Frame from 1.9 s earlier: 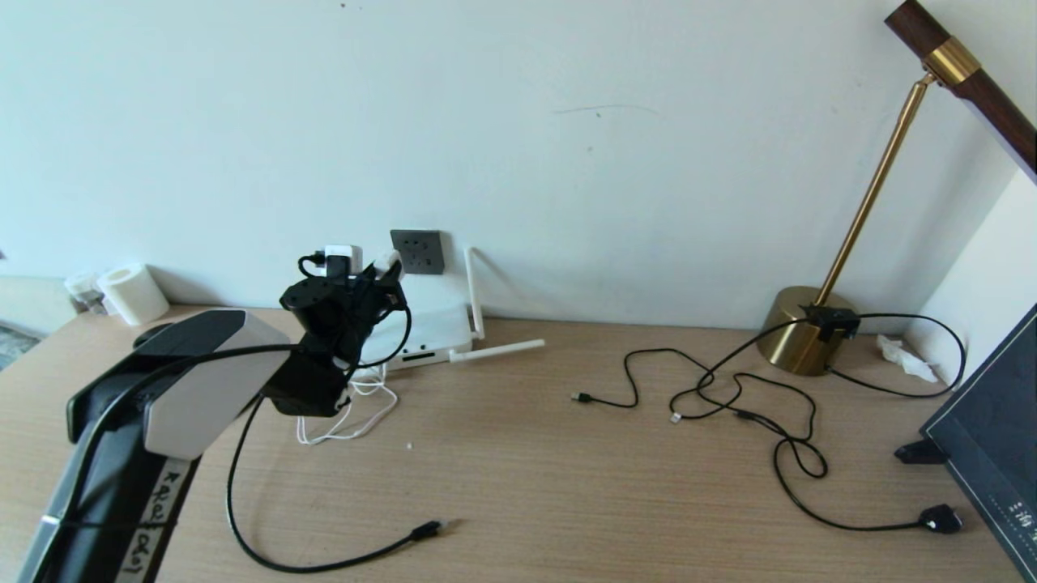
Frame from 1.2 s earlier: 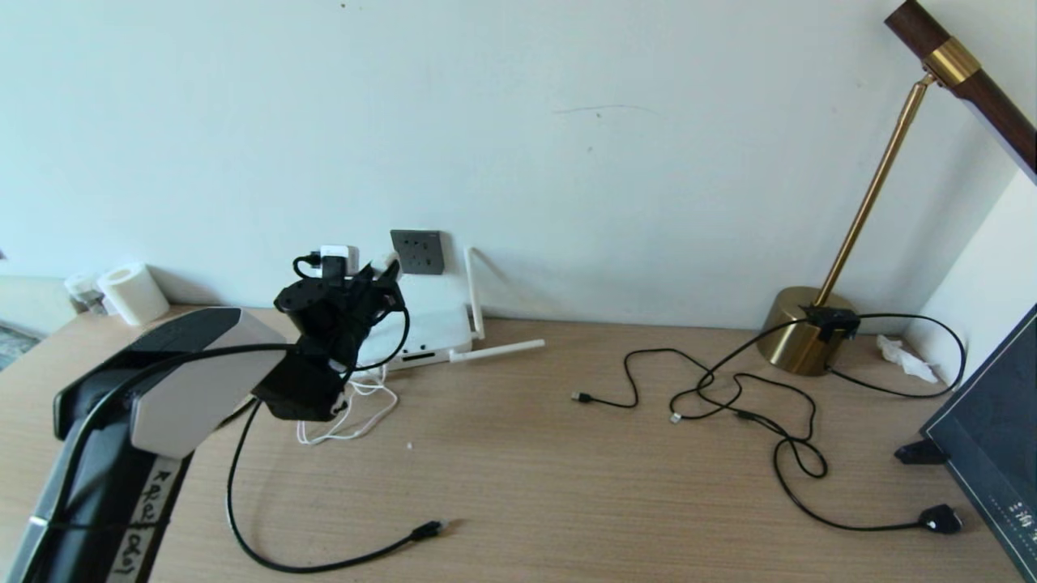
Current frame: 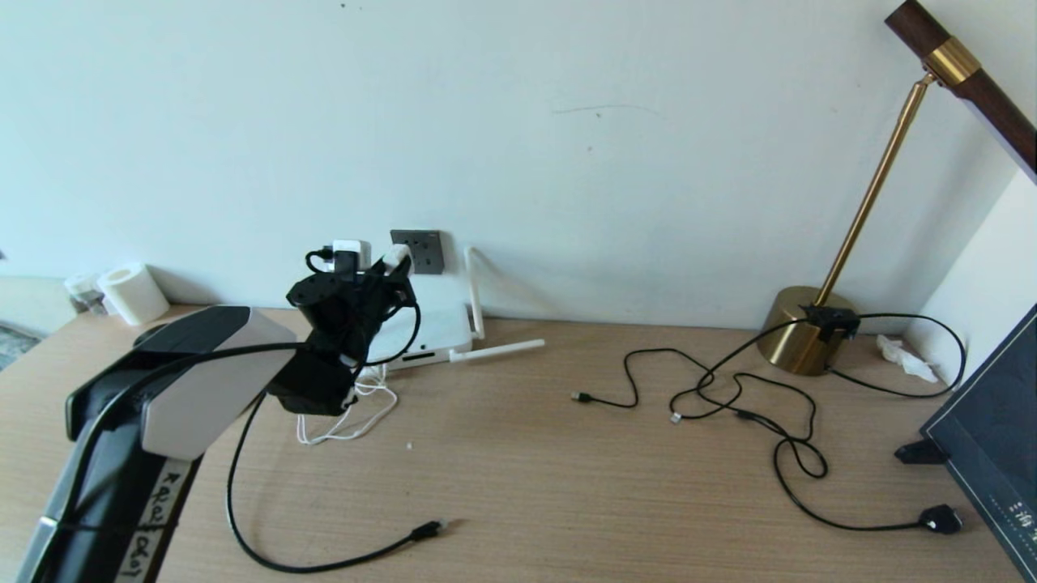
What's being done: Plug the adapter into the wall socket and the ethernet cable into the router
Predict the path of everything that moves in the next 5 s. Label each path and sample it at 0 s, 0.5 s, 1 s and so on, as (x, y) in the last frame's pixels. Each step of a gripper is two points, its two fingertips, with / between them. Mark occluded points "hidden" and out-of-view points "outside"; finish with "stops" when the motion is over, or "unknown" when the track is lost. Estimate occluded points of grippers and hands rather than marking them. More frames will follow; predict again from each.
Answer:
robot's left gripper: (404, 244)/(420, 245) (407, 242)/(423, 243) (409, 241)/(425, 242) (412, 239)/(428, 241) (417, 237)/(432, 238) stops

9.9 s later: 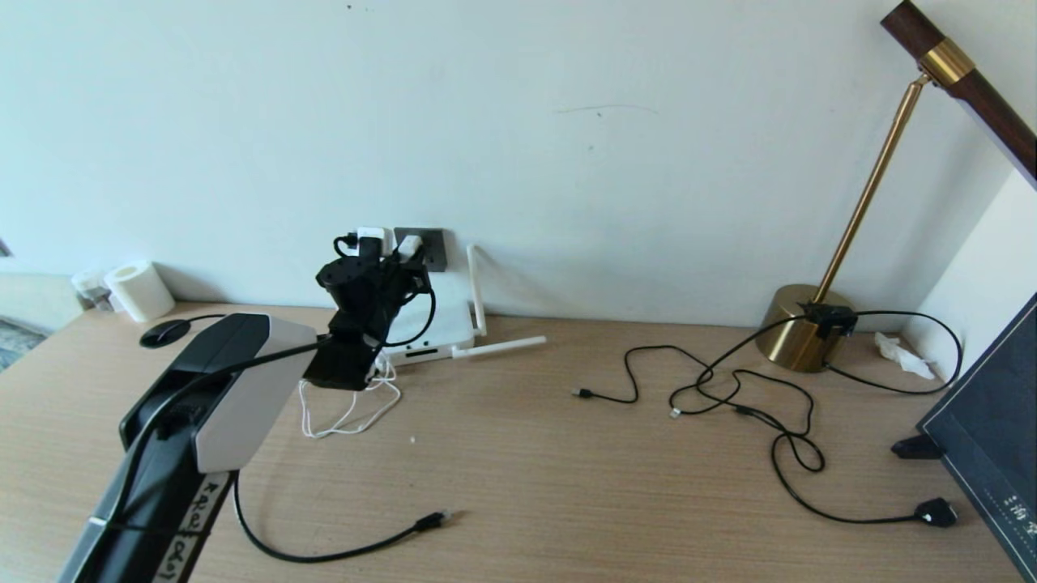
robot's left gripper: (419, 235)/(435, 236) (417, 235)/(433, 236) (407, 235)/(442, 237) (403, 235)/(452, 239) (386, 219)/(446, 225) (348, 249)/(422, 277) (329, 481)/(369, 573) (336, 507)/outside (381, 468)/(404, 557) (415, 461)/(434, 541) (416, 461)/(433, 540)

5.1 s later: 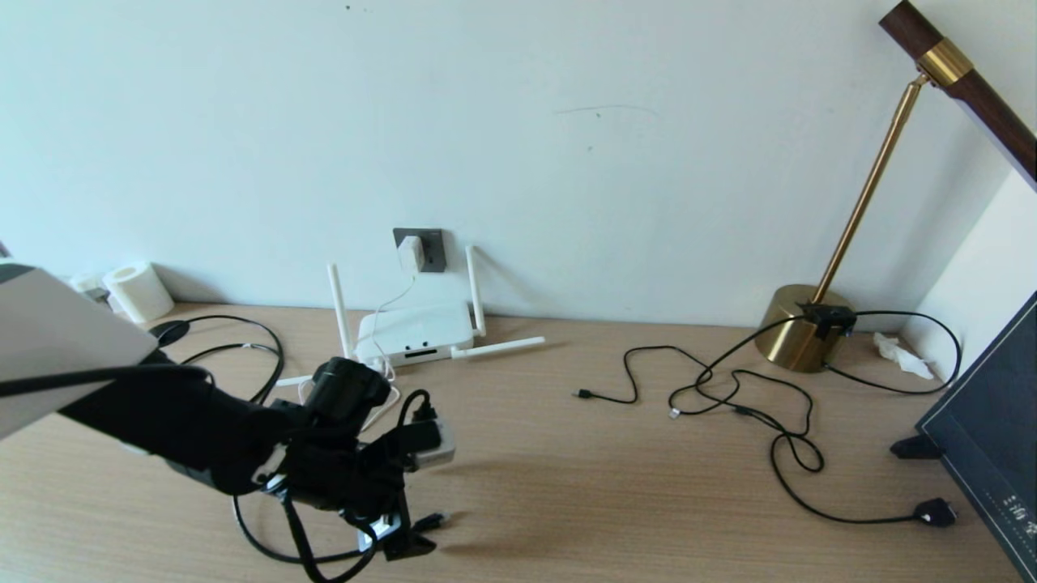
black ethernet cable: (259, 437) (259, 437) (259, 437) (258, 437) (259, 445) (253, 450) (269, 430) (286, 413) (303, 400) (320, 400) (336, 398)
robot's left gripper: (418, 459)/(435, 538) (419, 477)/(430, 542) (420, 514)/(421, 519) (421, 522)/(422, 525) (432, 539)/(432, 542) (405, 564)/(405, 568) (434, 513)/(434, 516) (488, 385)/(489, 387) (526, 359)/(526, 362) (556, 370)/(556, 373) (586, 378)/(587, 382)
robot's right gripper: outside outside outside outside outside outside outside outside outside (882, 457)/(878, 464) (688, 363)/(703, 403)

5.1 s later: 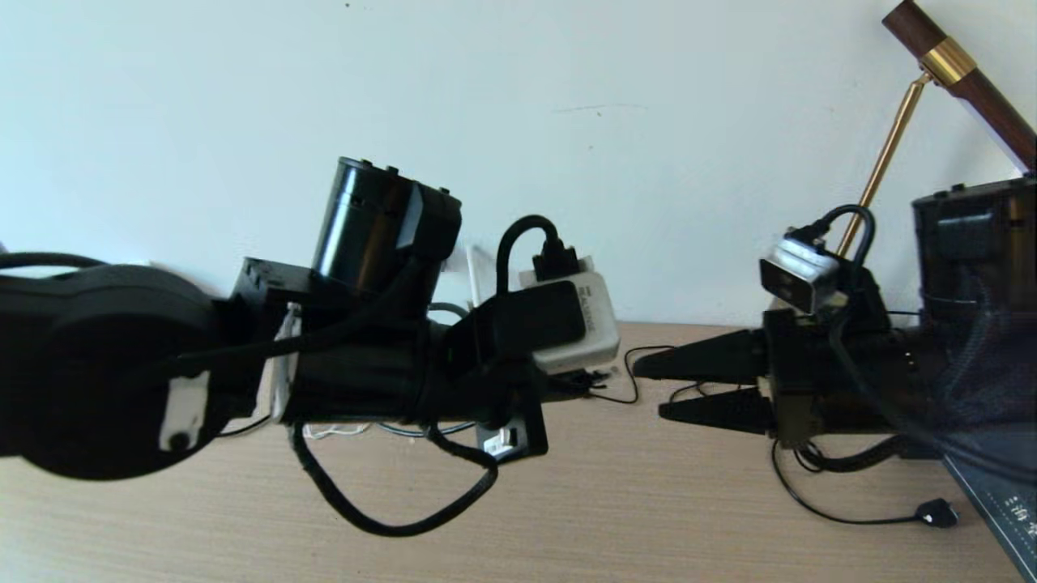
black ethernet cable: (340, 397) (356, 399) (368, 400) (378, 400) (386, 402) (386, 405) (386, 405) (386, 402) (388, 397) (396, 397) (404, 394)
robot's left gripper: (593, 366)/(594, 370) (620, 368)/(622, 372) (626, 372)/(627, 376) (639, 373)/(640, 377) (647, 380)/(648, 384) (641, 393)/(642, 397) (641, 387)/(644, 400) (634, 347)/(654, 432) (585, 353)/(603, 479) (602, 284)/(619, 426) (666, 259)/(675, 416)
robot's right gripper: (644, 369)/(669, 408) (616, 380)/(658, 411) (630, 379)/(673, 411) (627, 381)/(671, 413) (631, 385)/(666, 411) (647, 398)/(651, 401) (647, 397)/(651, 400) (656, 391)/(659, 395) (705, 335)/(705, 345) (724, 346)/(724, 358) (703, 345)/(703, 356)

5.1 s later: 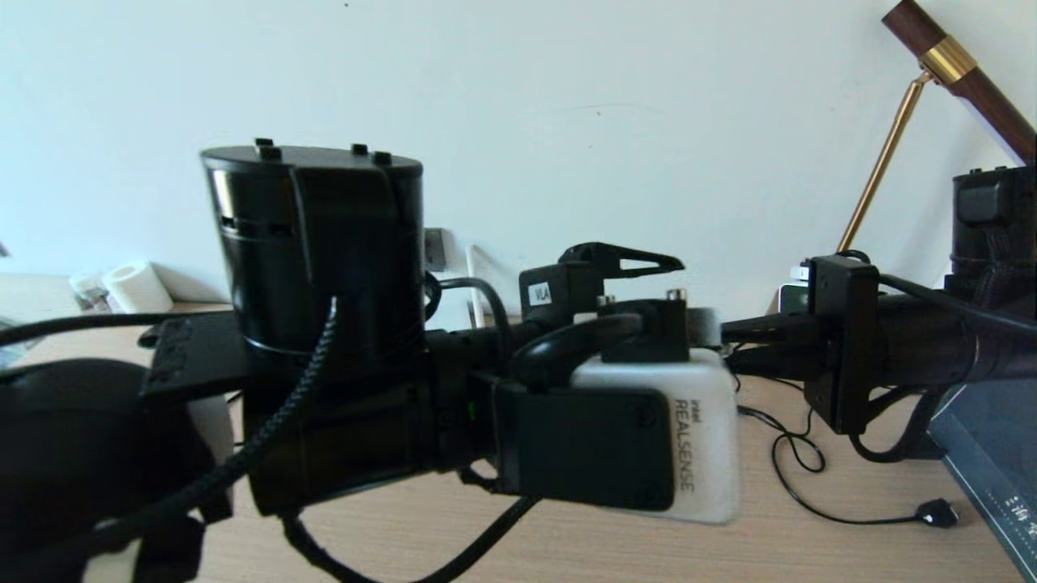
black ethernet cable: (405, 394) (402, 390) (401, 390) (395, 389) (392, 388) stops
robot's left gripper: (683, 249)/(695, 412) (715, 293)/(724, 454) (692, 274)/(704, 421) (712, 266)/(724, 416) (659, 275)/(674, 402) (670, 278)/(685, 407) (677, 282)/(691, 412) (679, 306)/(688, 394) (689, 354)/(689, 358) (689, 356)/(689, 360) (686, 349)/(687, 352)
robot's right gripper: (702, 343)/(702, 355) (712, 341)/(712, 353) (707, 343)/(708, 354) (694, 339)/(694, 350) (685, 335)/(685, 346) (678, 339)/(678, 350) stops

